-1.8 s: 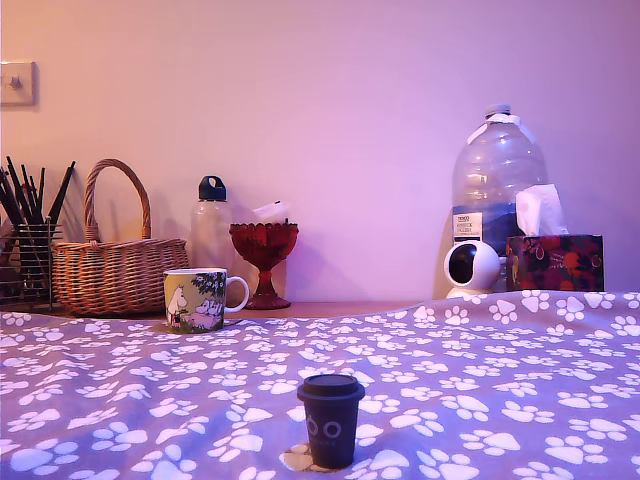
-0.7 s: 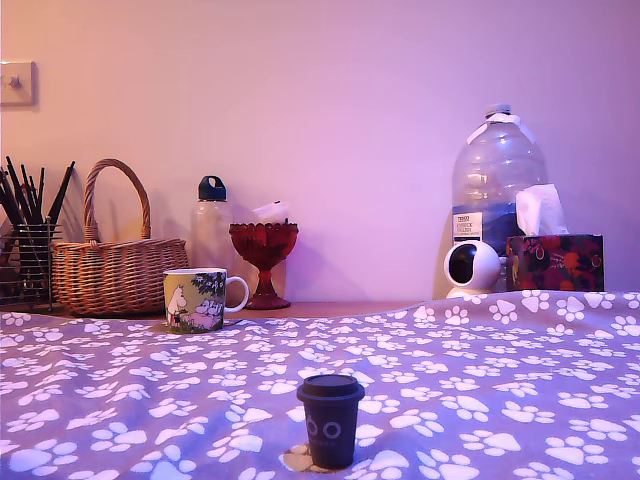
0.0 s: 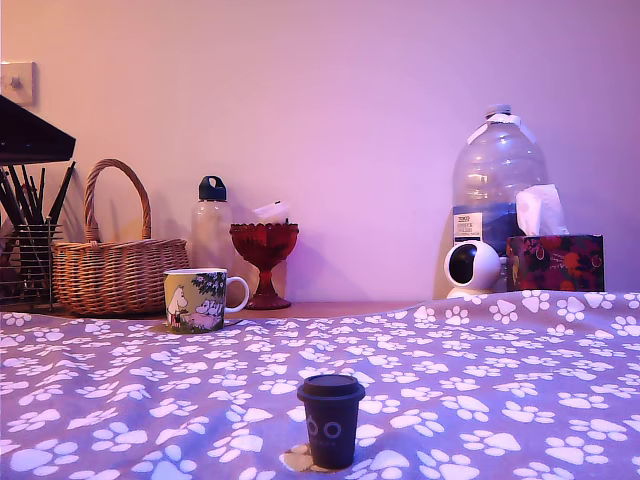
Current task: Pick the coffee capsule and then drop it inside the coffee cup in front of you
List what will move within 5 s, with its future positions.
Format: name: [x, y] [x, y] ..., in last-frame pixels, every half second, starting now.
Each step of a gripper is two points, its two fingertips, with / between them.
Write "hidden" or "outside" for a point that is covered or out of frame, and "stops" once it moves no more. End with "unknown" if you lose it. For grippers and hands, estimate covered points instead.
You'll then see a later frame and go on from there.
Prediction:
black cup-shaped coffee capsule: [331, 421] [331, 421] [331, 421] [331, 421] [331, 421] [331, 421] [331, 421] [331, 421] [331, 421] [332, 419] [316, 370]
gripper: [63, 149]/[63, 149] [101, 197]/[115, 179] [112, 261]/[132, 255] [132, 301]/[153, 307] [167, 320]/[188, 337] [228, 367]/[243, 382] [291, 369]/[310, 381] [323, 402]/[350, 418] [328, 402]/[356, 417] [333, 405]/[351, 414] [347, 364]/[369, 365]

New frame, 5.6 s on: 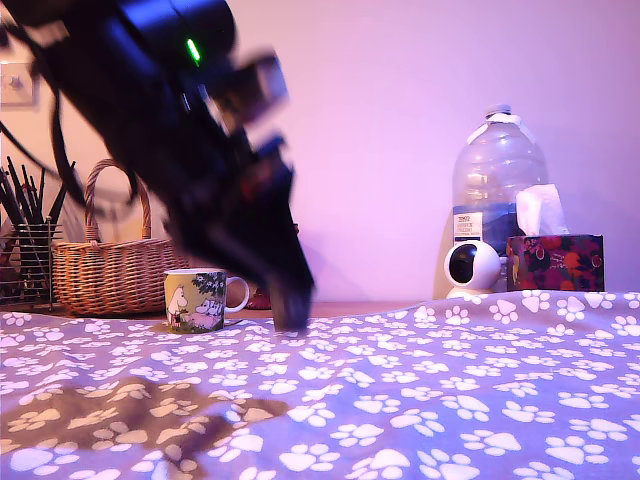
black cup-shaped coffee capsule: [290, 297] [250, 271] [210, 245] [146, 217] [138, 205] [138, 195] [139, 184] [149, 178] [168, 182] [194, 211] [200, 225]
gripper: [286, 295]/[310, 291] [245, 233]/[269, 227] [203, 239]/[225, 234] [141, 216]/[163, 211] [128, 197]/[150, 192] [129, 192]/[151, 188] [125, 181]/[148, 178] [141, 158]/[162, 154] [160, 178]/[181, 174] [185, 204]/[205, 201] [194, 218]/[214, 216]

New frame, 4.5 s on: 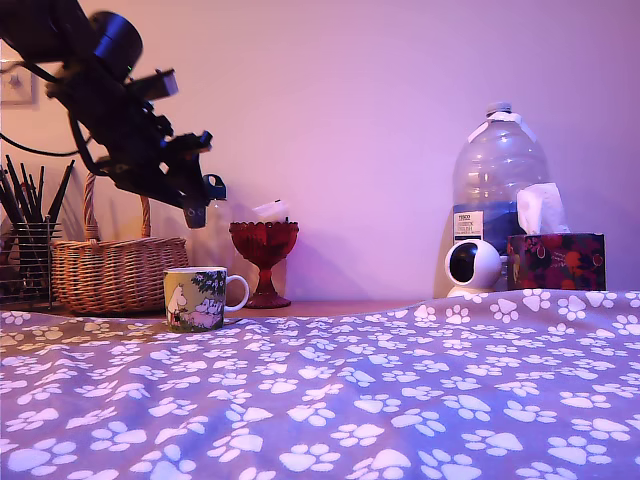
black cup-shaped coffee capsule: [194, 211] [200, 225] [196, 251] [194, 264] [193, 267] hidden hidden hidden hidden hidden hidden
light grey coffee capsule: hidden hidden hidden hidden hidden hidden hidden hidden hidden [155, 305] [242, 343]
gripper: [185, 204]/[205, 201] [194, 218]/[214, 216] [191, 261]/[211, 259] [188, 265]/[208, 263] [183, 267]/[204, 265] [165, 272]/[206, 268] [170, 226]/[189, 222] [165, 198]/[165, 198] [128, 240]/[128, 240] [97, 248]/[97, 248] [141, 248]/[141, 248]

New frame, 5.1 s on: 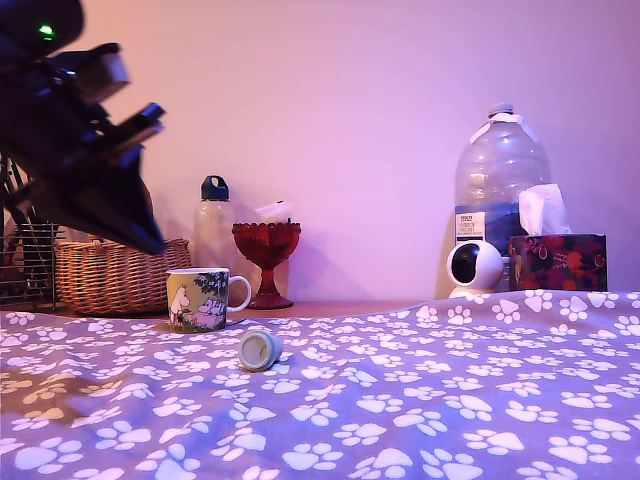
gripper: [156, 252]/[157, 252] [193, 256]/[194, 256] [203, 273]/[219, 269] [213, 260]/[262, 252] [219, 242]/[268, 234] [215, 242]/[265, 232] [220, 242]/[271, 233] [228, 288]/[280, 284] [234, 319]/[287, 316] [238, 349]/[292, 342] [246, 360]/[281, 356]

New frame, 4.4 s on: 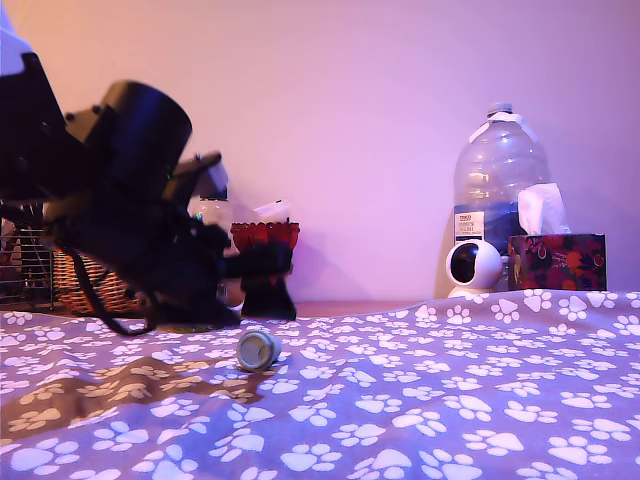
light grey coffee capsule: [259, 350] [255, 344] [250, 337] [230, 317] [175, 264] [157, 221] [151, 180] [167, 166] [182, 169] [188, 207] [186, 233]
gripper: [243, 325]/[296, 318] [241, 360]/[288, 354] [249, 360]/[277, 357] [238, 305]/[264, 306] [172, 259]/[197, 260] [147, 249]/[171, 248] [147, 195]/[170, 192] [165, 169]/[186, 166] [180, 177]/[201, 173] [186, 231]/[207, 228] [182, 250]/[202, 247]

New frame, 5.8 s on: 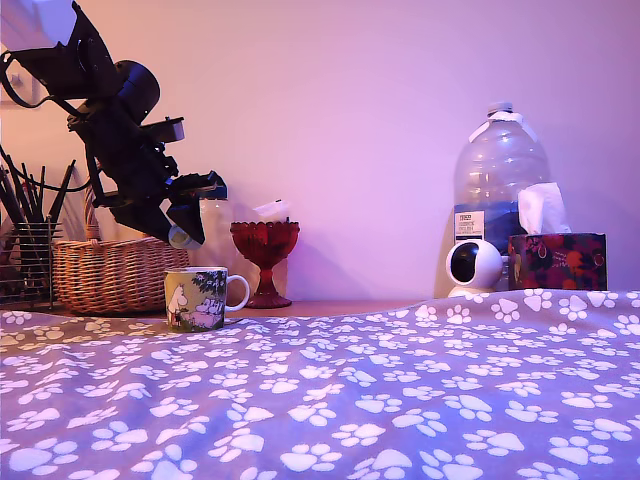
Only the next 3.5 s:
light grey coffee capsule: [184, 237] [186, 259] [187, 277] stops
gripper: [182, 245]/[203, 242] [179, 243]/[208, 240] [178, 244]/[213, 239] [190, 227]/[198, 225] [172, 195]/[172, 195] [88, 174]/[88, 174] [28, 203]/[29, 203] outside

